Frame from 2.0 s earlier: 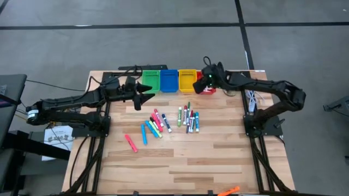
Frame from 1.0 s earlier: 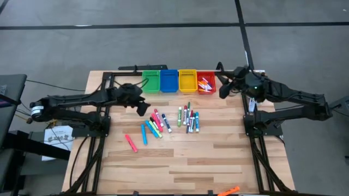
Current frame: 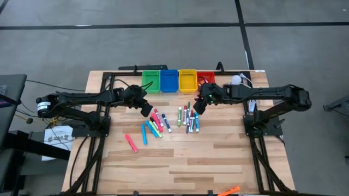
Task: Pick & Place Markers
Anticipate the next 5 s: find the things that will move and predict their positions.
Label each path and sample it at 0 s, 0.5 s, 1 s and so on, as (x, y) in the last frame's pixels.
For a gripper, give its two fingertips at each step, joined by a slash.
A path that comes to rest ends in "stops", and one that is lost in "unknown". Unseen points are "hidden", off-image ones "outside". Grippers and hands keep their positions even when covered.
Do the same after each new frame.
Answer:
robot's left gripper: (148, 102)/(153, 107) (149, 104)/(152, 111) (151, 104)/(151, 113) (153, 116)/(150, 122) (155, 118)/(153, 123) (155, 121)/(153, 124) (156, 123)/(154, 126) stops

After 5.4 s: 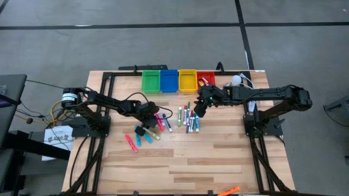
white marker with dark cap: hidden hidden hidden (156, 105) (162, 92) (168, 93) (177, 98) stops
robot's left gripper: (156, 125)/(154, 127) (155, 125)/(155, 126) (156, 120)/(156, 121) (159, 103)/(159, 104) (165, 88)/(165, 89) (175, 91)/(175, 92) (180, 94)/(179, 95) (180, 94)/(179, 95) (180, 94)/(180, 95) (180, 93)/(180, 95) (180, 90)/(179, 96)
robot's right gripper: (194, 102)/(197, 99) (194, 102)/(196, 99) (190, 100)/(192, 97) (186, 97)/(189, 94) (182, 97)/(184, 94) (179, 97)/(180, 93) (178, 105)/(178, 99) (174, 102)/(175, 94) (173, 99)/(173, 95) stops

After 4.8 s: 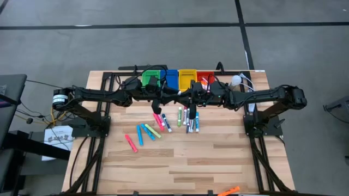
white marker with dark cap: (177, 97) (177, 97) (180, 90) (195, 82) hidden hidden hidden (200, 87) stops
robot's left gripper: (180, 92)/(179, 96) (177, 84)/(176, 92) (169, 78)/(169, 85) (163, 78)/(163, 85) (160, 79)/(161, 86) (160, 79)/(161, 86) (160, 79)/(161, 85) (160, 79)/(161, 85) (160, 80)/(161, 86) (158, 90)/(160, 95) (150, 99)/(153, 104)
robot's right gripper: (173, 98)/(173, 97) (173, 98)/(173, 96) (174, 92)/(175, 91) (187, 82)/(188, 81) (203, 76)/(204, 76) (202, 81)/(204, 80) (199, 79)/(203, 77) (199, 81)/(200, 78) (197, 92)/(198, 88) (197, 93)/(198, 89) (198, 94)/(199, 91)

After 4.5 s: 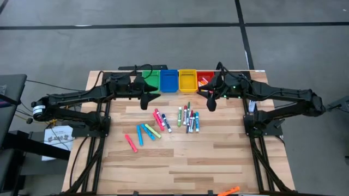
robot's left gripper: (158, 90)/(160, 95) (150, 99)/(153, 104) (150, 99)/(153, 104) (152, 103)/(153, 109) (153, 106)/(153, 113) (153, 107)/(153, 113) (153, 107)/(152, 114) (151, 110)/(151, 117) (152, 115)/(152, 122) (159, 121)/(158, 128) (158, 123)/(158, 130)
robot's right gripper: (197, 93)/(198, 89) (198, 94)/(199, 91) (199, 95)/(200, 92) (199, 102)/(200, 99) (199, 107)/(202, 105) (197, 117)/(200, 116) (197, 124)/(200, 123) (200, 128)/(203, 126) (223, 160)/(222, 156) (233, 184)/(232, 181) outside

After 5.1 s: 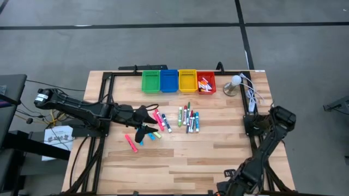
orange marker: (228, 192) hidden (228, 192) (228, 192) (228, 192) (228, 192) (227, 191) (222, 183) (216, 172) (206, 151) (192, 117)
robot's left gripper: (158, 123)/(158, 130) (158, 121)/(158, 128) (158, 121)/(159, 128) (158, 121)/(159, 128) (158, 121)/(159, 128) (158, 121)/(159, 128) (158, 121)/(159, 128) (158, 121)/(159, 128) (154, 117)/(153, 124) (144, 104)/(144, 112) (144, 109)/(144, 117)
robot's right gripper: outside outside outside/(226, 188) outside/(226, 189) (230, 195)/(226, 186) (233, 194)/(229, 184) (227, 187)/(225, 181) (227, 184)/(226, 182) (224, 174)/(223, 172) (211, 149)/(211, 147) (201, 115)/(202, 113)

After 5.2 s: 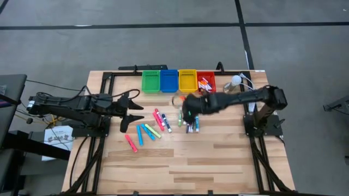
orange marker: (186, 103) (172, 76) (183, 73) (187, 79) (189, 82) stops
robot's left gripper: (144, 109)/(144, 117) (145, 109)/(145, 116) (144, 103)/(146, 110) (145, 102)/(148, 109) (146, 102)/(148, 109) (148, 104)/(149, 110) (153, 113)/(153, 120) (155, 118)/(153, 124) stops
robot's right gripper: (190, 106)/(192, 104) (172, 82)/(174, 81) (185, 80)/(187, 79) (185, 81)/(188, 79) (186, 79)/(189, 77) (187, 80)/(189, 78) (196, 96)/(196, 92) (201, 108)/(201, 104) (199, 112)/(199, 108) stops

